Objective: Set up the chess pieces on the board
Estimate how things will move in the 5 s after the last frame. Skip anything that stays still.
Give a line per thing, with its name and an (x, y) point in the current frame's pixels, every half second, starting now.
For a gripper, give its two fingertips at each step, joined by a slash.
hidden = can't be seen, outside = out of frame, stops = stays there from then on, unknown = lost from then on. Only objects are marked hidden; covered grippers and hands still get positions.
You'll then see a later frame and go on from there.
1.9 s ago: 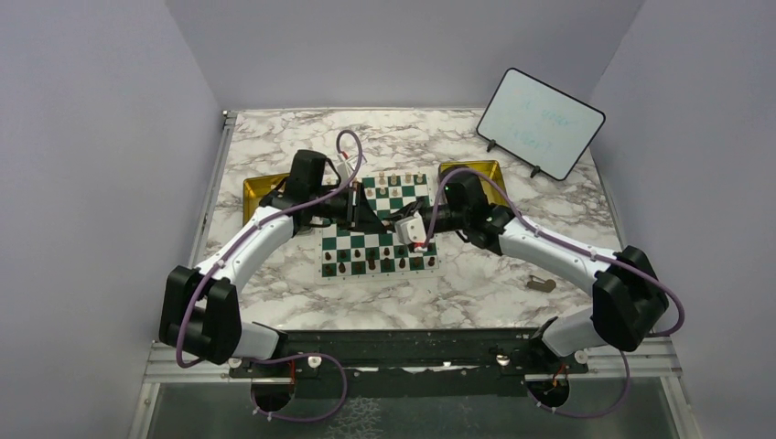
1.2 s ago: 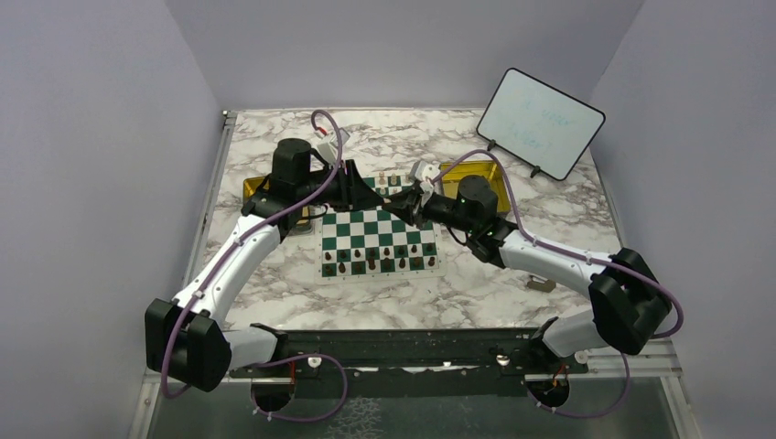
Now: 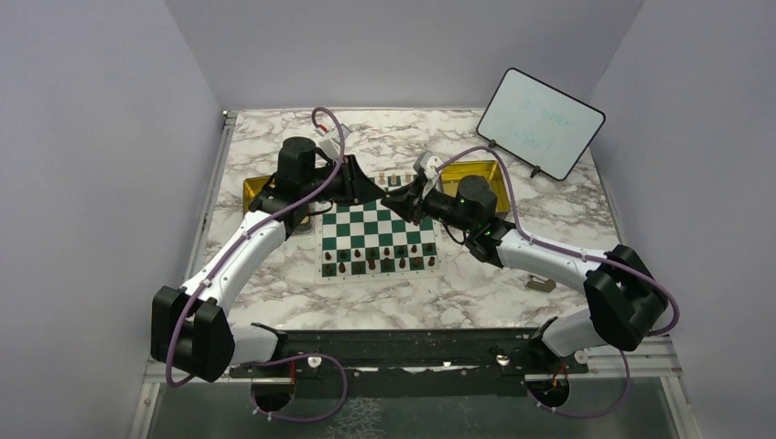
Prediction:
light wooden chess pawn: (387, 195) (388, 198) hidden hidden hidden (395, 226) (395, 226) (395, 226) (395, 226) hidden hidden
robot's left gripper: (382, 193)/(385, 193) (384, 195)/(385, 195) (393, 203)/(395, 203) (393, 219)/(395, 220) (391, 221)/(396, 222) (385, 207)/(397, 208) (332, 174)/(346, 171) (312, 196)/(329, 196) (309, 212)/(328, 212) stops
robot's right gripper: (382, 200)/(385, 195) (383, 211)/(392, 197) (405, 219)/(431, 197) (432, 208)/(465, 195) (436, 210)/(470, 199) (430, 215)/(456, 206) (414, 218)/(423, 215) (395, 220)/(403, 218) (392, 223)/(400, 220) stops

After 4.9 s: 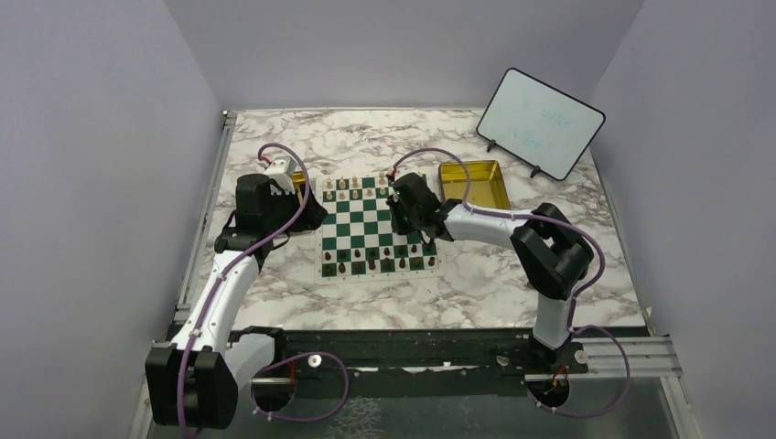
light wooden chess pawn: hidden (395, 226) (395, 226) hidden hidden hidden hidden hidden hidden hidden (422, 192)
robot's right gripper: (393, 225)/(396, 224) (393, 205)/(395, 203) (395, 223)/(401, 220) (392, 226)/(399, 222) (393, 224)/(396, 223) (392, 211)/(394, 210) (413, 191)/(415, 190) (420, 190)/(422, 190) stops

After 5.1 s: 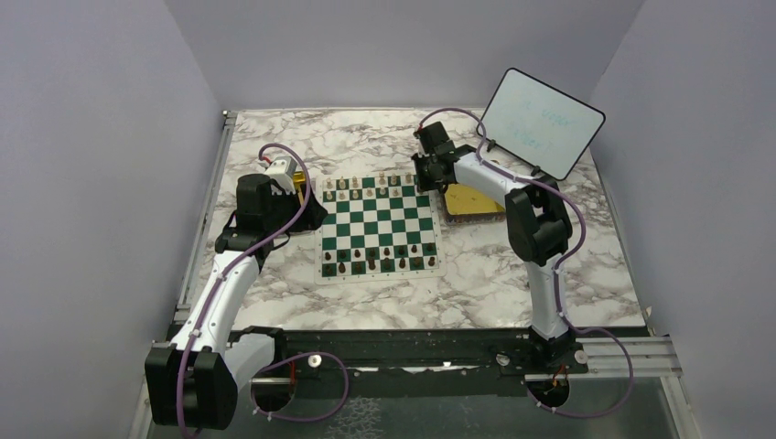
robot's left gripper: (306, 211)/(327, 211) (306, 211)/(327, 211) (306, 211)/(327, 211) (285, 197)/(309, 190) (274, 186)/(288, 176) (273, 189)/(281, 181) (277, 195)/(284, 188) (279, 198)/(285, 191) (279, 196)/(281, 194) (276, 188)/(279, 186) (303, 173)/(306, 173)
robot's right gripper: (420, 190)/(424, 189) (420, 190)/(424, 189) (417, 190)/(427, 188) (416, 171)/(438, 167) (423, 187)/(447, 182) (424, 186)/(446, 180) (424, 186)/(446, 180) (424, 186)/(446, 180) (426, 188)/(448, 182) (422, 183)/(443, 178) (412, 181)/(428, 177)

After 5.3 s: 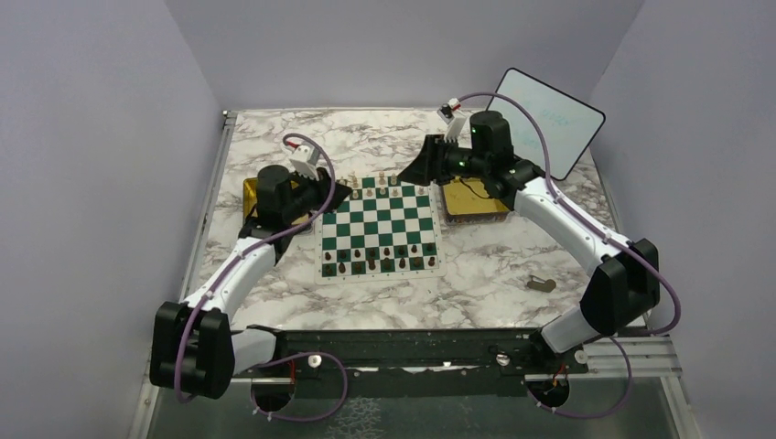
tall light wooden chess piece: (352, 189) (363, 196) (373, 201) (373, 201) (373, 201) hidden hidden hidden hidden hidden (369, 181)
robot's left gripper: (346, 186)/(349, 187) (368, 200)/(370, 202) (371, 202)/(373, 205) (371, 204)/(373, 207) (363, 203)/(374, 213) (343, 204)/(368, 222) (298, 202)/(333, 213) (278, 202)/(316, 209) stops
robot's right gripper: (400, 176)/(411, 174) (380, 189)/(390, 188) (374, 191)/(381, 190) (376, 192)/(379, 192) (380, 186)/(382, 186) (384, 153)/(387, 152) (367, 159)/(370, 157) (365, 167)/(368, 165) (365, 171)/(367, 169) stops

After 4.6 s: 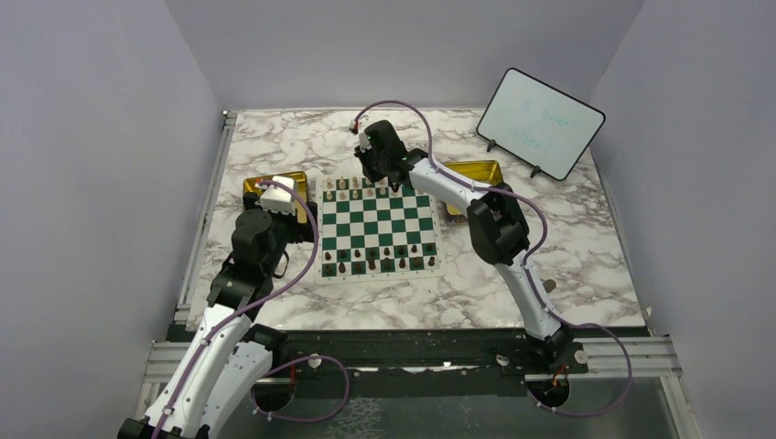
robot's left gripper: (276, 203)/(315, 210) (276, 203)/(315, 210) (274, 205)/(313, 209) (272, 211)/(307, 207) (254, 209)/(277, 203) (265, 216)/(288, 211) (275, 226)/(289, 223) (282, 205)/(283, 205) (279, 203)/(289, 201) (285, 218)/(304, 213) (282, 196)/(282, 196)
robot's right gripper: (365, 173)/(368, 171) (361, 175)/(369, 170) (356, 170)/(372, 162) (370, 162)/(400, 149) (397, 205)/(424, 190) (401, 215)/(427, 198) (403, 213)/(429, 196) (402, 210)/(428, 193) stops

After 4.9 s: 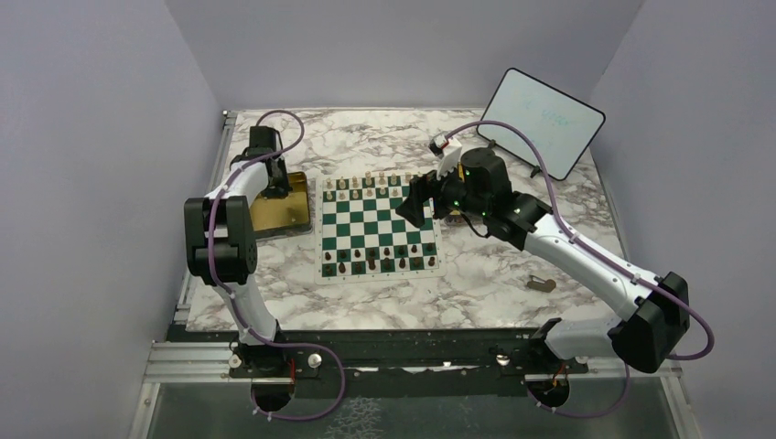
robot's left gripper: (282, 197)/(282, 197) (253, 201)/(265, 191) (259, 231)/(269, 211) (259, 235)/(265, 223) (253, 233)/(256, 228) (240, 235)/(241, 232) (221, 230)/(224, 226) (235, 226)/(239, 217) (264, 242)/(267, 233) (265, 232)/(268, 219) (270, 229)/(272, 219)

